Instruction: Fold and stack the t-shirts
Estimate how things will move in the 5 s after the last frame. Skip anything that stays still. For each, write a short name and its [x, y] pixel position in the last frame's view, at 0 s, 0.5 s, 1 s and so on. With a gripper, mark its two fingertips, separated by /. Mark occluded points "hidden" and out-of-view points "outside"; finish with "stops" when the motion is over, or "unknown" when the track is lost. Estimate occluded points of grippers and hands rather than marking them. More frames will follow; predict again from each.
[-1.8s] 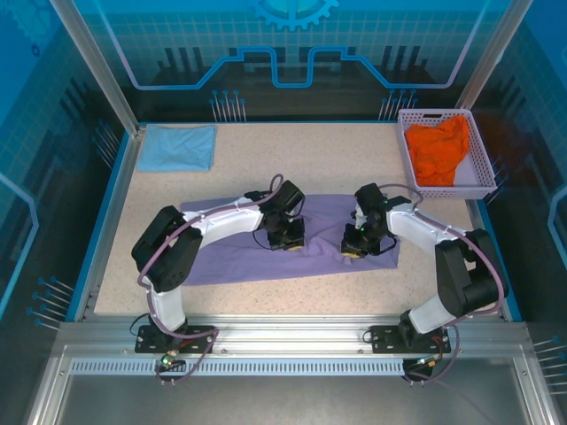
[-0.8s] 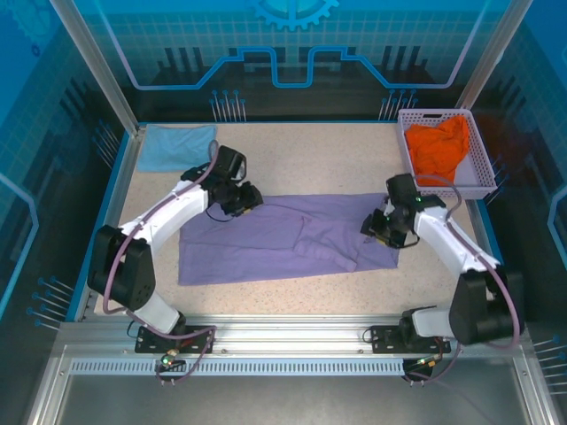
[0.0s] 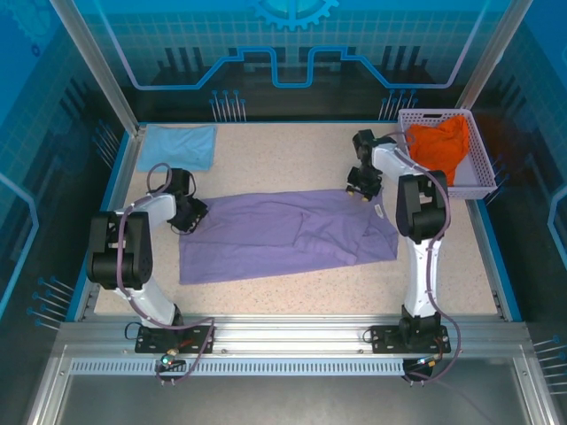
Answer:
purple t-shirt: [287, 235] [282, 224] [276, 219] [275, 218] [275, 217] [276, 221] [284, 225] [285, 226] [282, 223] [278, 219] [275, 215]
robot's left gripper: [196, 224]/[202, 217] [197, 232]/[202, 224] [191, 234]/[200, 220] [237, 247]/[246, 242] [250, 282]/[261, 279] [294, 288]/[304, 287] [316, 284]/[335, 284] [296, 184]/[307, 180] [289, 175]/[298, 172] [266, 168]/[274, 162] [255, 156]/[271, 140]
robot's right gripper: [353, 195]/[362, 199] [335, 165]/[344, 170] [315, 148]/[328, 155] [355, 186]/[367, 192] [346, 183]/[358, 188] [328, 164]/[341, 170] [323, 145]/[338, 153] [349, 153]/[360, 159] [336, 179]/[346, 184] [313, 162]/[325, 168] [316, 152]/[331, 162]

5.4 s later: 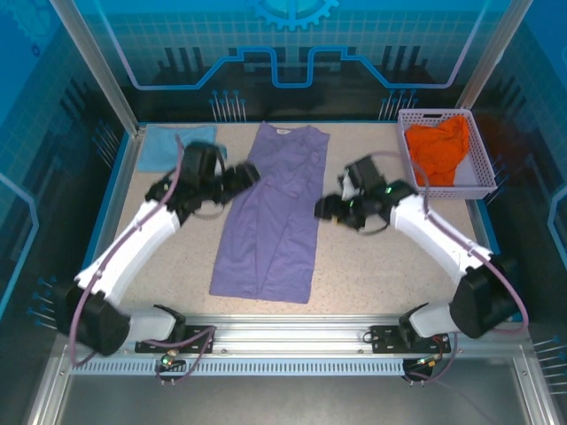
purple t-shirt: [275, 215] [275, 215] [275, 215] [275, 215] [285, 214] [299, 222] [300, 207] [299, 199] [299, 195] stops
robot's left gripper: [240, 188]/[256, 176] [213, 280]/[226, 272] [206, 293]/[218, 285] [209, 295]/[216, 290] [225, 290]/[225, 290] [260, 303]/[261, 303] [257, 265]/[257, 264] [260, 213]/[260, 213] [256, 202]/[256, 202] [240, 193]/[250, 181] [287, 221]/[295, 218]
robot's right gripper: [317, 215]/[334, 221] [311, 297]/[327, 298] [294, 296]/[309, 297] [303, 296]/[305, 297] [325, 293]/[325, 293] [356, 299]/[356, 299] [350, 264]/[350, 264] [343, 207]/[343, 207] [337, 198]/[337, 198] [342, 184]/[353, 193] [325, 224]/[329, 227]

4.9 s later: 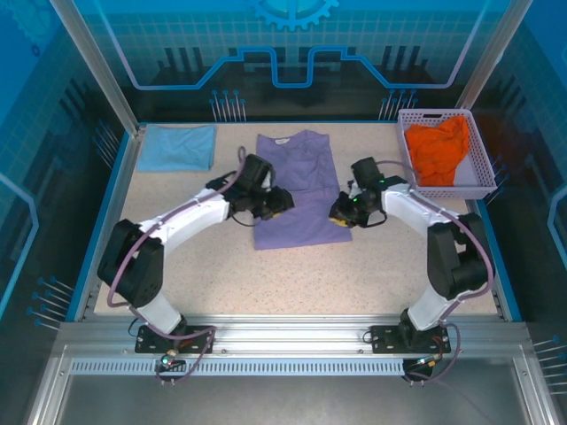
purple t-shirt: [299, 192] [299, 196] [299, 217] [300, 217] [305, 214] [308, 213] [308, 213] [308, 215] [308, 218] stops
robot's left gripper: [282, 210]/[290, 206] [272, 251]/[281, 249] [262, 258]/[272, 256] [262, 230]/[267, 228] [254, 225]/[270, 219] [250, 267]/[268, 259] [256, 283]/[269, 274] [261, 282]/[269, 275] [268, 275]/[271, 273] [268, 266]/[268, 266] [265, 296]/[266, 296]
robot's right gripper: [332, 218]/[336, 220] [326, 243]/[331, 245] [335, 250]/[348, 256] [328, 218]/[329, 219] [340, 216]/[345, 220] [351, 249]/[365, 257] [351, 262]/[365, 270] [354, 265]/[363, 269] [355, 264]/[358, 266] [356, 266]/[356, 266] [359, 291]/[359, 292]

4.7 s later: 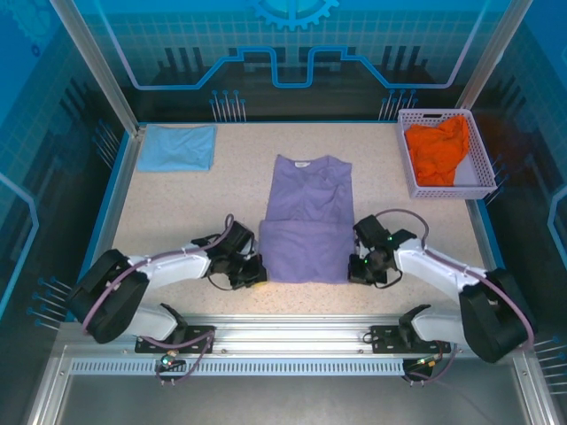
purple t-shirt: [308, 221] [312, 218] [315, 215] [314, 204] [308, 186] [309, 186] [306, 199] [290, 241] stops
robot's left gripper: [265, 282]/[266, 281] [264, 293]/[265, 293] [272, 228]/[272, 228] [277, 183]/[278, 183] [257, 177]/[262, 165] [279, 165]/[288, 153] [287, 220]/[297, 212] [253, 259]/[270, 249] [238, 218]/[253, 205] [250, 209]/[262, 201] [258, 209]/[262, 207]
robot's right gripper: [353, 280]/[353, 280] [363, 290]/[363, 290] [367, 230]/[367, 230] [355, 172]/[355, 172] [337, 144]/[350, 154] [333, 165]/[343, 171] [318, 212]/[327, 217] [327, 252]/[343, 258] [329, 217]/[344, 222] [330, 221]/[343, 225] [333, 224]/[336, 225]

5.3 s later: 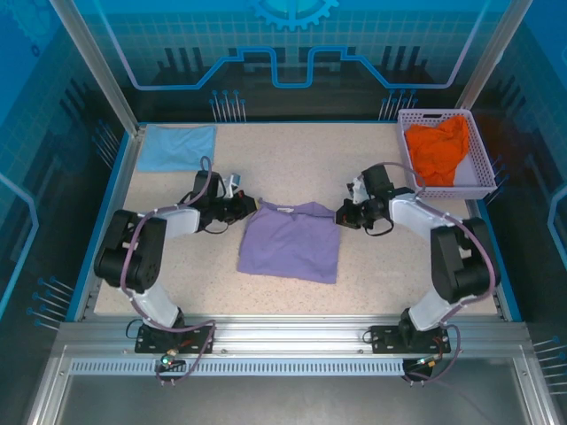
purple t-shirt: [290, 241] [299, 220] [303, 211] [302, 209] [302, 208] [301, 208] [304, 211] [306, 213] [307, 213] [307, 212] [311, 212]
robot's left gripper: [258, 207]/[258, 207] [258, 181]/[258, 181] [237, 185]/[249, 173] [302, 196]/[314, 191] [273, 182]/[288, 173] [285, 195]/[294, 189] [276, 248]/[284, 243] [246, 228]/[265, 215] [261, 215]/[277, 207] [264, 214]/[278, 208] [287, 211]/[297, 209]
robot's right gripper: [336, 222]/[336, 222] [339, 188]/[339, 188] [340, 178]/[352, 186] [317, 222]/[328, 228] [317, 222]/[328, 228] [321, 220]/[328, 224] [329, 236]/[336, 240] [334, 233]/[346, 241] [336, 206]/[349, 214] stops

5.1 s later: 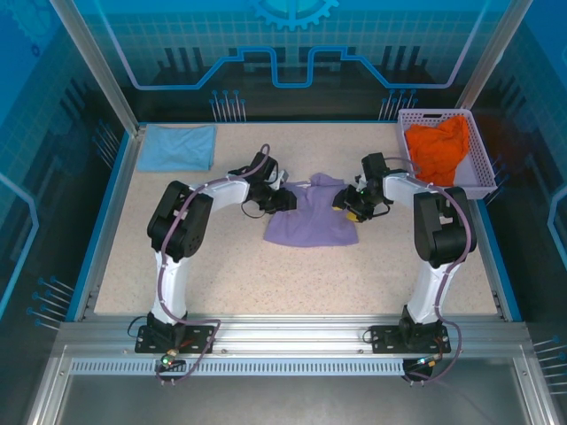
purple t-shirt: [312, 212] [304, 202] [269, 168] [238, 152] [224, 149] [212, 145] [201, 141] [188, 145] [183, 148] stops
robot's left gripper: [287, 210]/[295, 209] [279, 186]/[280, 186] [249, 150]/[250, 150] [224, 130]/[226, 131] [212, 127]/[213, 127] [200, 118]/[201, 119] [187, 117]/[188, 117] [118, 111]/[149, 115] [160, 116]/[189, 106] [166, 160]/[194, 147] [150, 205]/[179, 192]
robot's right gripper: [335, 209]/[346, 217] [332, 210]/[347, 220] [337, 220]/[352, 231] [340, 221]/[354, 231] [337, 217]/[352, 227] [334, 215]/[350, 225] [333, 215]/[349, 224] [332, 217]/[348, 226] [332, 217]/[348, 226] [358, 193]/[386, 201] [394, 196]/[426, 204]

